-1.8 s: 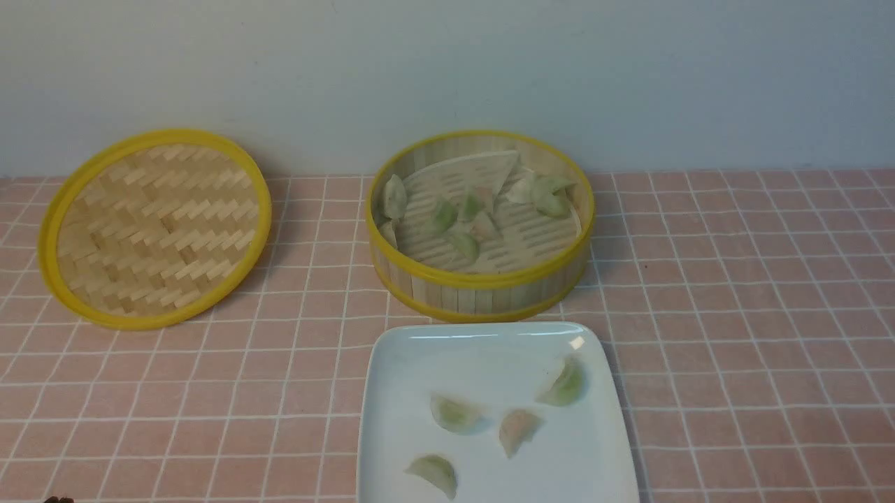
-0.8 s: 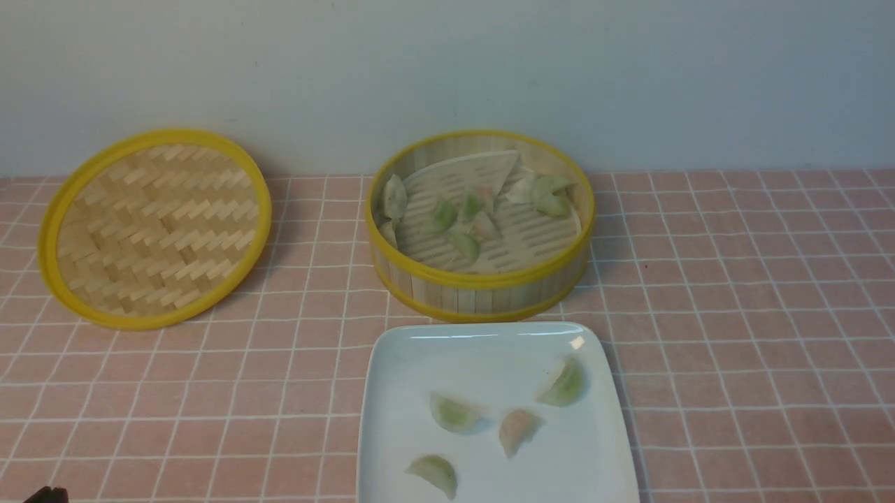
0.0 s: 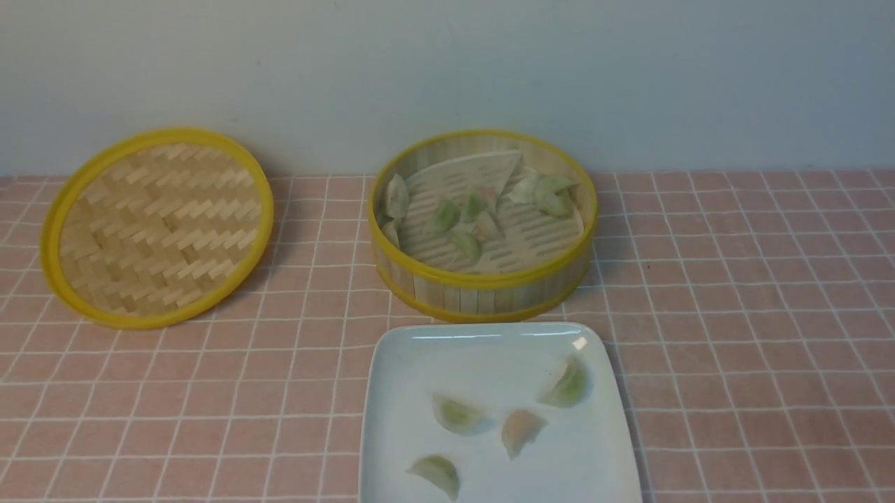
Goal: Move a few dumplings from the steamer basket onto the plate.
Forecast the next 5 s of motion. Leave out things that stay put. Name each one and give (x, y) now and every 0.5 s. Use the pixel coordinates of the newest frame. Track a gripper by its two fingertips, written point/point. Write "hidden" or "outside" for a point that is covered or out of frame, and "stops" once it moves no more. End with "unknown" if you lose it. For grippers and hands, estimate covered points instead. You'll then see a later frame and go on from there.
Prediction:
green dumpling: (443, 215) (443, 215) hidden hidden hidden hidden (435, 372) (428, 376) (421, 381) stops
robot's left gripper: outside (213, 281)/(213, 281) (387, 175)/(388, 176) (426, 194)/(456, 207) (434, 219)/(454, 228) (431, 143)/(444, 147) (428, 319)/(441, 326) (416, 373)/(442, 389) (376, 283)/(378, 284) (254, 283)/(254, 283) (113, 290)/(113, 290)
robot's right gripper: outside outside (864, 322)/(864, 322) (854, 322)/(854, 322) (852, 322)/(852, 322) (852, 329)/(852, 329) (854, 343)/(854, 343) (825, 302)/(825, 302) (645, 204)/(654, 201) (482, 233)/(507, 219) (457, 254)/(475, 243)

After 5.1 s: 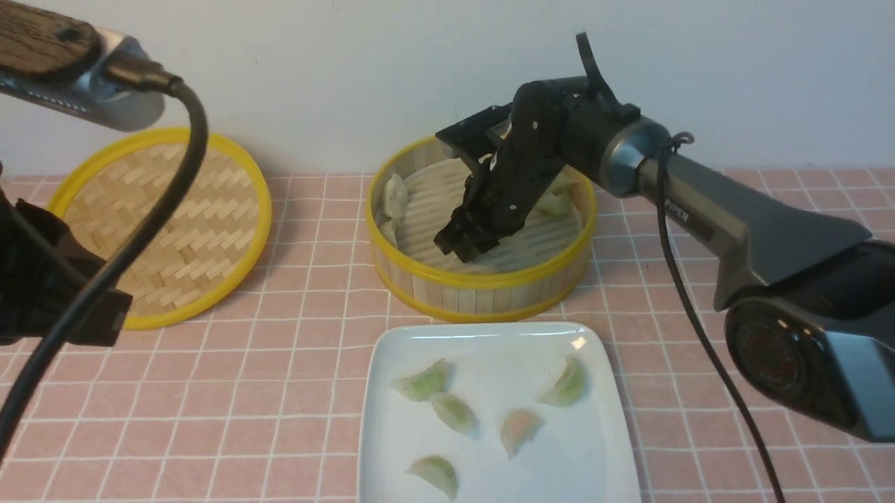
green dumpling: hidden hidden (524, 359) (519, 384) stops
robot's left gripper: (98, 284)/(98, 284) (88, 279)/(88, 279) (94, 268)/(94, 268) (95, 267)/(95, 267) (157, 190)/(157, 190) (190, 187)/(190, 187) (65, 311)/(65, 311) (38, 374)/(38, 374) (31, 444)/(31, 444) outside outside
robot's right gripper: (461, 251)/(472, 245) (496, 163)/(510, 157) (528, 367)/(547, 360) (554, 301)/(581, 292) outside outside stops

